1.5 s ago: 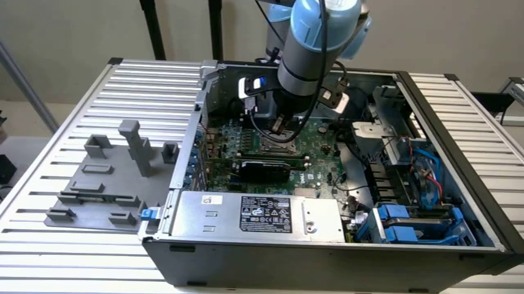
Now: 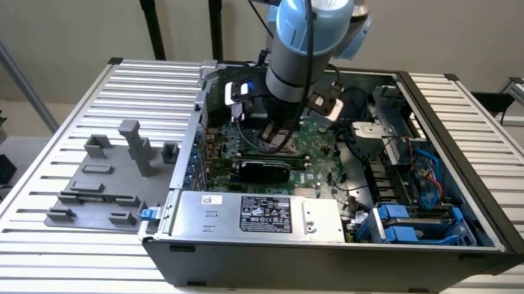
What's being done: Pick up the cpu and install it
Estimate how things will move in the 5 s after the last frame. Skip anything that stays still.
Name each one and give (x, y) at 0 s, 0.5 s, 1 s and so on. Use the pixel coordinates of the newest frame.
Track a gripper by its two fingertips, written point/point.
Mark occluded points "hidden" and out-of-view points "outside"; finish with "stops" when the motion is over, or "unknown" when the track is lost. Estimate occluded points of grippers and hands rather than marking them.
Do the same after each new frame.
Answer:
gripper: (273, 134)/(273, 134) (270, 136)/(270, 136) (267, 140)/(268, 140) (264, 140)/(264, 140) (263, 140)/(263, 140) (262, 142)/(263, 142) (262, 143)/(262, 143) (261, 144)/(261, 144) (260, 146)/(260, 146) stops

